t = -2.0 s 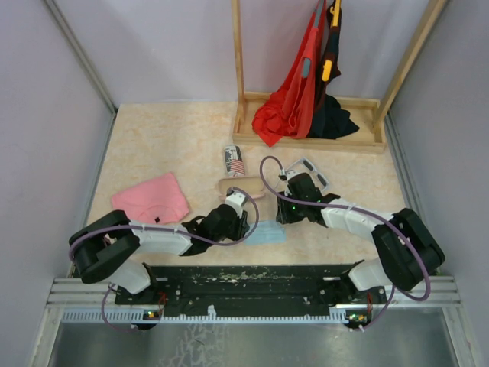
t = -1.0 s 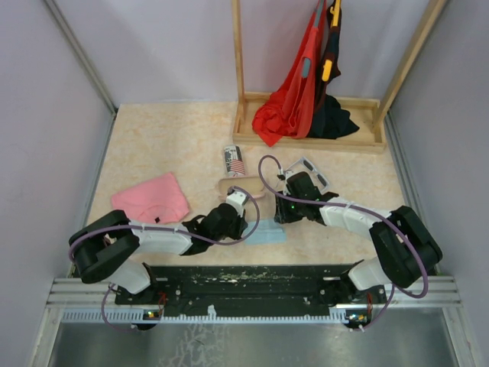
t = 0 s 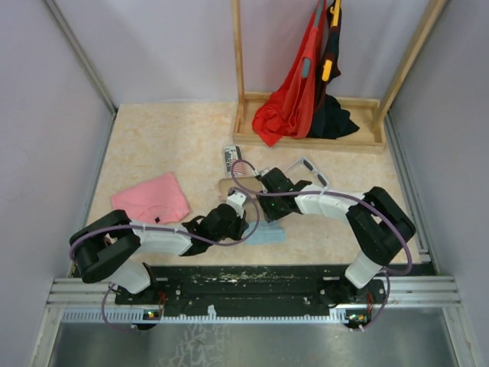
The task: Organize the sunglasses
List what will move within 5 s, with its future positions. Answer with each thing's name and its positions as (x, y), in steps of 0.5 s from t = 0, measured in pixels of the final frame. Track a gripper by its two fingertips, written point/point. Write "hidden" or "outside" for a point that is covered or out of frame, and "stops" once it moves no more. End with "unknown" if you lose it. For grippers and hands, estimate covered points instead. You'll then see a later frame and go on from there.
robot's left gripper: (248, 225)/(248, 225) (248, 225)/(248, 225) (248, 225)/(248, 225) (248, 225)/(248, 225) (248, 225)/(248, 225) (253, 212)/(253, 212) (251, 210)/(251, 210) (253, 217)/(253, 217) (254, 222)/(254, 222) (253, 225)/(255, 227) (245, 227)/(251, 231)
robot's right gripper: (267, 219)/(275, 215) (268, 220)/(274, 216) (267, 220)/(274, 217) (268, 223)/(272, 221) (272, 222)/(272, 221) (271, 207)/(271, 207) (276, 205)/(276, 205) (276, 208)/(276, 208) (277, 214)/(277, 214) (277, 220)/(282, 218) (285, 223)/(291, 222)

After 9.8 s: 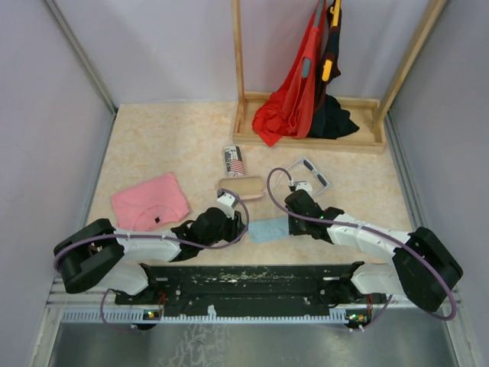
robot's left gripper: (240, 224)/(247, 227) (241, 224)/(247, 227) (240, 225)/(247, 228) (240, 225)/(247, 228) (242, 222)/(250, 225) (248, 218)/(257, 220) (244, 221)/(254, 223) (244, 221)/(254, 223) (244, 221)/(254, 223) (244, 221)/(254, 222) (248, 220)/(259, 222)
robot's right gripper: (291, 227)/(291, 227) (287, 226)/(290, 226) (288, 230)/(289, 229) (291, 229)/(291, 229) (292, 228)/(296, 228) (290, 213)/(298, 211) (284, 215)/(291, 213) (286, 219)/(292, 216) (284, 219)/(290, 216) (284, 218)/(285, 218) (284, 218)/(284, 218)

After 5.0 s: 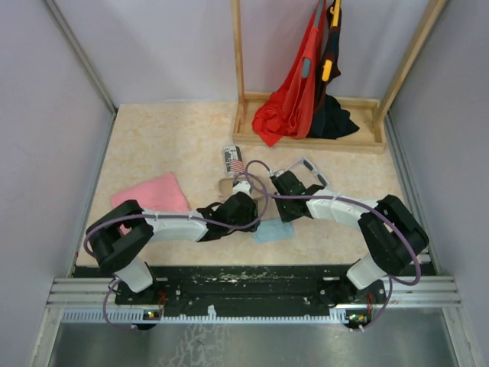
light blue cleaning cloth: (274, 230) (274, 230) (274, 230) (272, 230) (264, 225) (252, 203) (242, 186) stops
robot's left gripper: (249, 220)/(259, 222) (248, 222)/(257, 224) (252, 224)/(259, 225) (255, 224)/(255, 224) (250, 215)/(250, 215) (237, 194)/(237, 194) (226, 180)/(226, 180) stops
robot's right gripper: (284, 218)/(284, 218) (284, 218)/(284, 218) (284, 218)/(284, 218) (283, 218)/(283, 218) (276, 215)/(277, 215) (261, 190)/(261, 190) (254, 178)/(254, 178) stops

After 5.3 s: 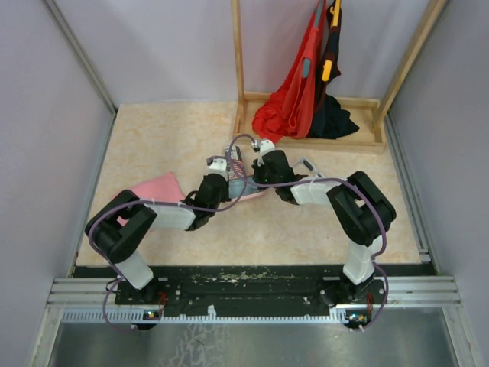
light blue cleaning cloth: (244, 187) (243, 186) (242, 185) (241, 184) (241, 184) (241, 187) (242, 193) (241, 198) stops
pink glasses case: (243, 188) (242, 187) (242, 187) (241, 187) (241, 187) (240, 189) (239, 194) (238, 199) stops
robot's left gripper: (225, 183)/(225, 183) (225, 183)/(225, 183) (221, 182)/(228, 183) (218, 179)/(230, 180) (202, 194)/(215, 193) (194, 211)/(207, 208) (192, 214)/(205, 211) (192, 213)/(205, 211) (192, 210)/(205, 208) (194, 208)/(207, 206) (200, 207)/(212, 205)
robot's right gripper: (254, 177)/(254, 177) (253, 174)/(253, 174) (253, 176)/(257, 175) (256, 173)/(265, 170) (252, 162)/(262, 159) (251, 171)/(259, 167) (255, 187)/(262, 184) (254, 203)/(261, 200) (265, 197)/(275, 193) (313, 182)/(325, 182) (320, 169)/(329, 166)

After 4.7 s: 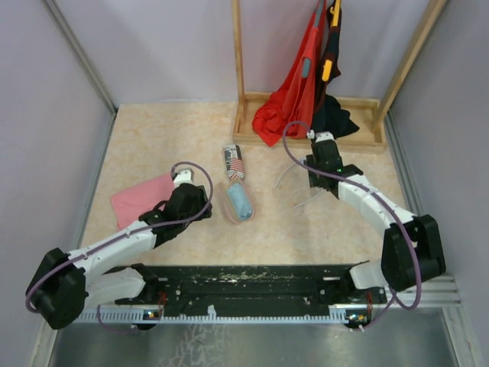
white sunglasses: (306, 181) (306, 181) (306, 181) (306, 181) (306, 181) (304, 180) (300, 188) (278, 203) (258, 213) (246, 196) (242, 193)
robot's left gripper: (197, 207)/(210, 205) (198, 210)/(210, 209) (197, 211)/(209, 210) (197, 211)/(209, 210) (197, 211)/(209, 210) (195, 211)/(207, 210) (188, 207)/(200, 205) (184, 186)/(198, 185) (186, 174)/(200, 174) (200, 179)/(213, 179) (216, 181)/(229, 182)
robot's right gripper: (316, 179)/(327, 177) (312, 167)/(320, 163) (312, 172)/(317, 169) (315, 172)/(319, 170) (314, 173)/(317, 171) (315, 171)/(315, 171) (315, 178)/(315, 178) (290, 180)/(291, 180) (269, 194)/(270, 194) (264, 181)/(264, 181) (256, 176)/(256, 175)

